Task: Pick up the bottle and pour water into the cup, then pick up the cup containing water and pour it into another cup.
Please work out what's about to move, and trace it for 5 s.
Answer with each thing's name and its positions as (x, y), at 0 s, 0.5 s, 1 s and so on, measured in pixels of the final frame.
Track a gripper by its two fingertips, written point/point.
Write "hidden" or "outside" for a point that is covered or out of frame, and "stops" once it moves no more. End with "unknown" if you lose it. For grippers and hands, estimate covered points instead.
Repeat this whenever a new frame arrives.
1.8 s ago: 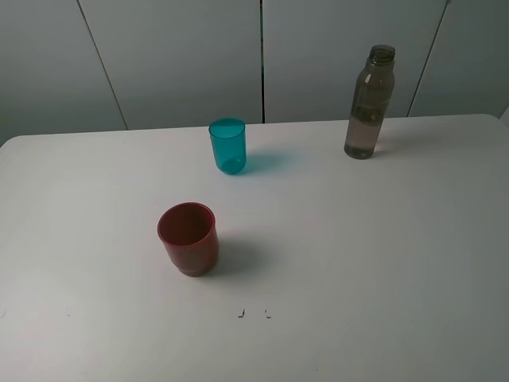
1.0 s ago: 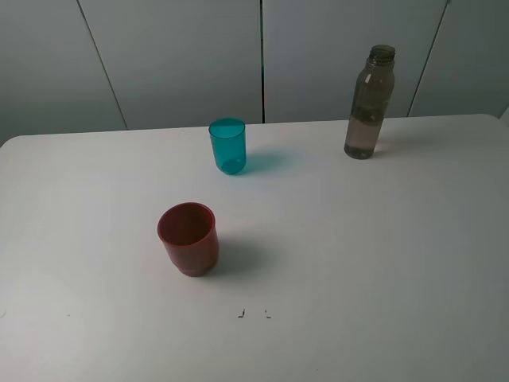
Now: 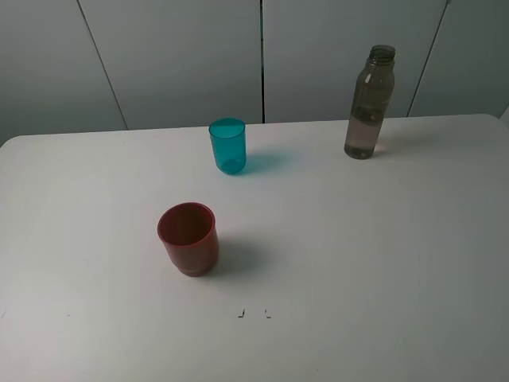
black robot gripper: outside outside outside (380, 158)/(385, 150) (360, 162)/(374, 152) (348, 145)/(380, 134) (343, 127)/(378, 119) (340, 119)/(377, 111) (340, 115)/(377, 107) (340, 118)/(374, 108) (339, 119)/(370, 108)

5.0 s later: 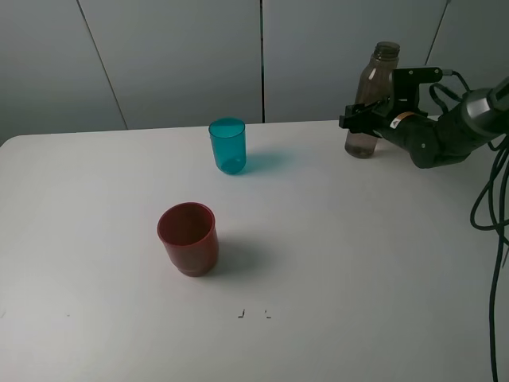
smoky transparent bottle: (372, 101) (351, 84) (324, 66) (273, 46) (269, 59) (267, 69) (268, 73) (268, 77) (266, 78) stops
black robot gripper: (340, 121)/(371, 109) (322, 102)/(353, 93) (299, 84)/(329, 75) (251, 66)/(280, 55) (253, 80)/(277, 61) (256, 89)/(274, 64) (260, 92)/(272, 64) (263, 95)/(270, 64) (264, 95)/(269, 63) stops

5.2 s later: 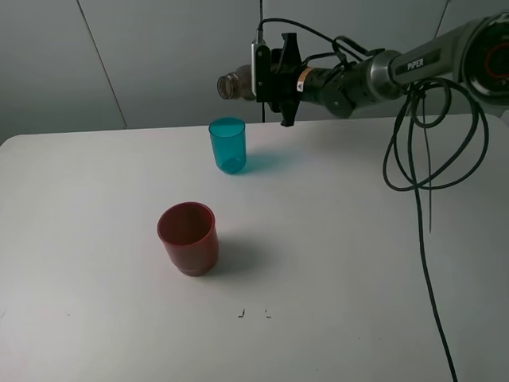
smoky transparent bottle: (262, 80) (263, 82) (264, 81) (265, 78) (265, 76) (267, 75) (268, 74) stops
black robot gripper: (266, 97)/(264, 65) (267, 98)/(263, 66) (269, 97)/(262, 65) (270, 94)/(261, 63) (271, 92)/(261, 61) (273, 91)/(261, 61) (275, 89)/(262, 60) stops

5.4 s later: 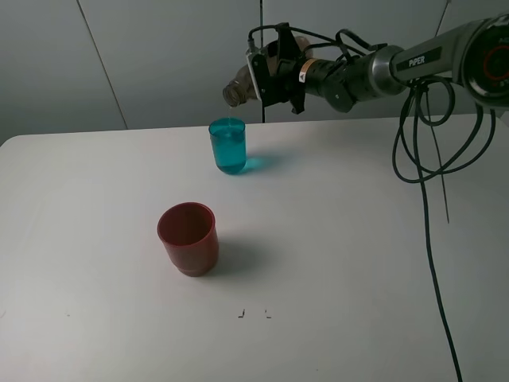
smoky transparent bottle: (268, 71) (269, 66) (290, 50) (328, 54) (366, 71) (376, 92) (376, 101) stops
black robot gripper: (274, 87)/(263, 56) (267, 84)/(269, 52) (275, 71)/(297, 51) (302, 72)/(333, 64) (336, 86)/(367, 81) (348, 105)/(379, 100) (347, 113)/(380, 107) (343, 115)/(383, 106) (345, 128)/(389, 116) (349, 150)/(394, 133) (309, 165)/(352, 140)

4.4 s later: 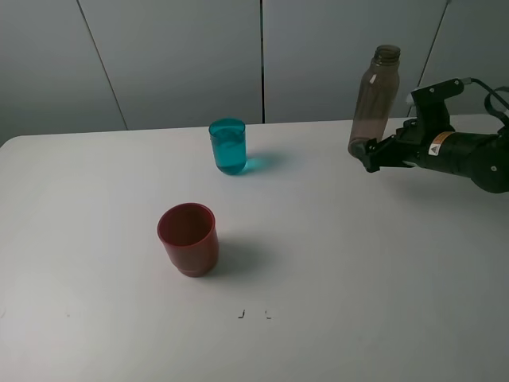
black robot gripper: (353, 148)/(398, 131) (315, 165)/(358, 141) (262, 155)/(303, 127) (237, 156)/(276, 128) (224, 159)/(261, 132) (215, 161)/(252, 134) (201, 158)/(239, 131) (198, 155)/(234, 129) (199, 153)/(232, 131) (201, 152)/(231, 132) (200, 153)/(229, 132)

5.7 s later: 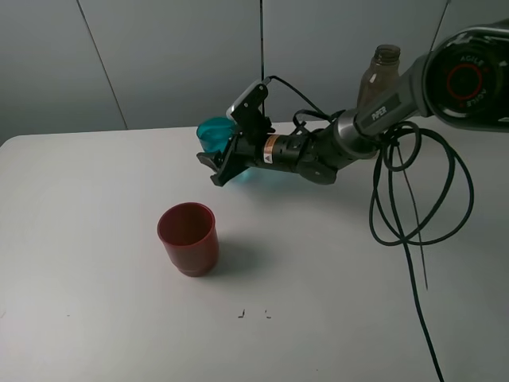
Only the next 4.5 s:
teal transparent cup: (223, 146) (217, 148) (214, 140) (213, 138) (210, 141) (207, 143) (199, 149) (194, 154) (193, 156) (192, 159)
black robot gripper: (197, 156)/(225, 133) (189, 163)/(217, 134) (187, 158)/(212, 125) (188, 160)/(211, 123) (186, 166)/(207, 125) (185, 169)/(203, 126) (179, 176)/(194, 129) (177, 181)/(187, 131) (182, 182)/(181, 132) (187, 184)/(176, 133)

